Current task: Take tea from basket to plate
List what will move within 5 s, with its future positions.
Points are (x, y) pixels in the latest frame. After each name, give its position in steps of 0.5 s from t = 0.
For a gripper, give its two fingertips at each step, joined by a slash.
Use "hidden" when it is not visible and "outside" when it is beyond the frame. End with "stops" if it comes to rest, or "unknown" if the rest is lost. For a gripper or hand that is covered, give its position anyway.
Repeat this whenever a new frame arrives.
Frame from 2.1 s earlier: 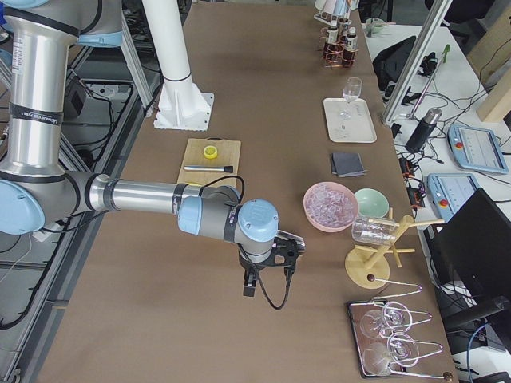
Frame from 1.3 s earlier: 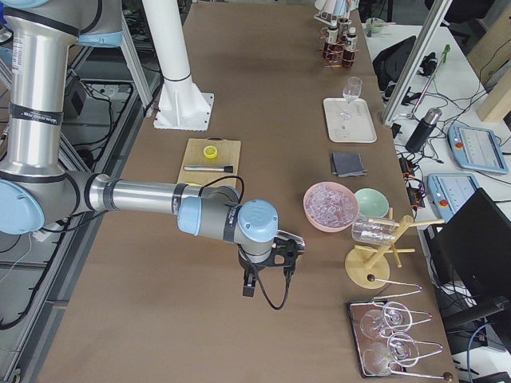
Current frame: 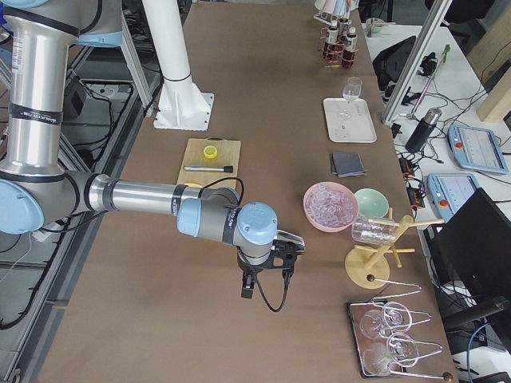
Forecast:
copper wire basket: (339, 45) (339, 45) (339, 45) (339, 45) (339, 45) (339, 45) (339, 44) (338, 41) (328, 32) (315, 22) (312, 32)
tea bottle with white cap: (350, 48) (350, 48) (350, 48) (350, 48) (350, 48) (350, 48) (349, 47) (348, 44) (338, 36) (324, 26) (323, 35)
robot's left gripper: outside outside outside outside outside outside/(338, 0) outside/(339, 3) outside outside outside outside

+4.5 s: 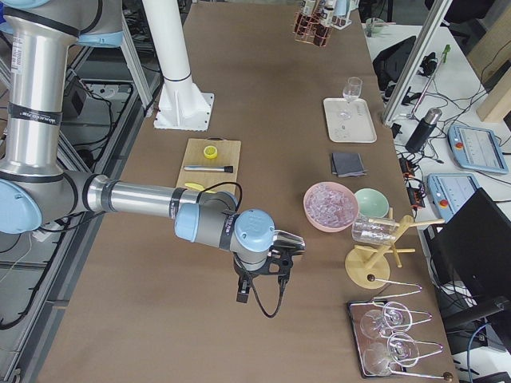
copper wire basket: (314, 22) (311, 33) (309, 44) (305, 56) (297, 69) (290, 81) (284, 88) (278, 94) (273, 99) stops
tea bottle with white cap: (323, 26) (323, 36) (322, 46) (319, 57) (310, 72) (302, 84) (294, 91) (287, 98) (281, 103) stops
robot's left gripper: outside outside outside (305, 8)/(301, 9) (296, 28)/(291, 28) (288, 37)/(283, 37) (281, 45)/(276, 45) (278, 52)/(273, 52) stops
robot's right gripper: (249, 264)/(243, 294) (253, 259)/(248, 289) (256, 252)/(253, 282) (259, 242)/(257, 271) (267, 220)/(262, 249) (293, 181)/(286, 206) (303, 150)/(294, 172) (304, 121)/(296, 140) (305, 104)/(297, 121) (311, 91)/(302, 106) (295, 82)/(287, 94)

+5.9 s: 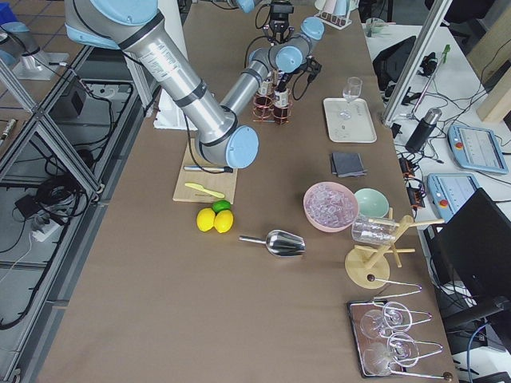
copper wire basket: (272, 98) (273, 98) (273, 97) (273, 96) (274, 96) (274, 96) (276, 94) (277, 92) (284, 83) (294, 65) (305, 45)
tea bottle with white cap: (281, 102) (281, 101) (282, 100) (287, 98) (303, 93) (319, 89) (334, 97) (348, 113) (352, 119) stops
robot's left gripper: (279, 54)/(274, 53) (279, 53)/(274, 53) (279, 53)/(274, 53) (279, 53)/(274, 53) (279, 53)/(274, 53) (279, 53)/(274, 53) (279, 52)/(274, 52) (280, 44)/(275, 44) (292, 28)/(287, 28) (307, 7)/(303, 8) outside
robot's right gripper: (284, 80)/(278, 90) (282, 81)/(277, 89) (280, 82)/(277, 87) (285, 77)/(282, 83) (301, 59)/(297, 64) (324, 62)/(320, 68) (347, 82)/(346, 87) (353, 93)/(353, 99) (356, 99)/(357, 104) (355, 96)/(356, 101) (352, 95)/(353, 101)

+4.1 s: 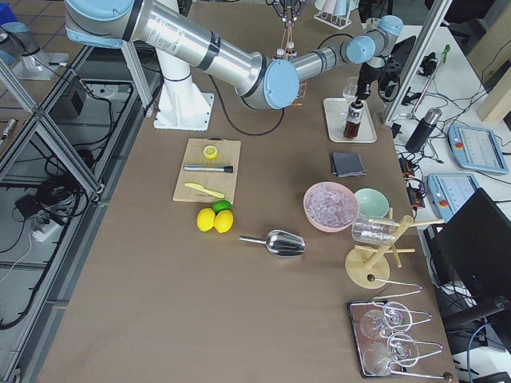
copper wire basket: (286, 80) (297, 60) (308, 40) (318, 21) (325, 17) (333, 15) (342, 19) (348, 30) (347, 34) (345, 39) (343, 42)
robot's left gripper: (297, 21)/(292, 22) (311, 4)/(306, 5) outside outside outside outside outside outside outside outside outside
robot's right gripper: (357, 98)/(357, 103) (354, 95)/(355, 101) (352, 94)/(352, 100) (349, 79)/(352, 93) (328, 95)/(330, 111) (303, 157)/(306, 177) (282, 203)/(286, 227) (269, 241)/(272, 269) (264, 258)/(265, 289) (265, 259)/(266, 290) (260, 268)/(261, 299)

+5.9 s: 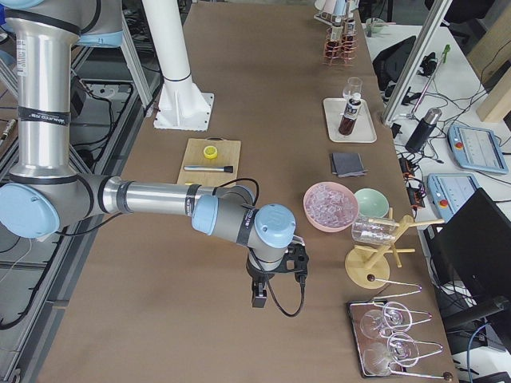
robot's left gripper: outside/(345, 0) outside/(342, 1) outside outside outside outside outside outside outside outside outside

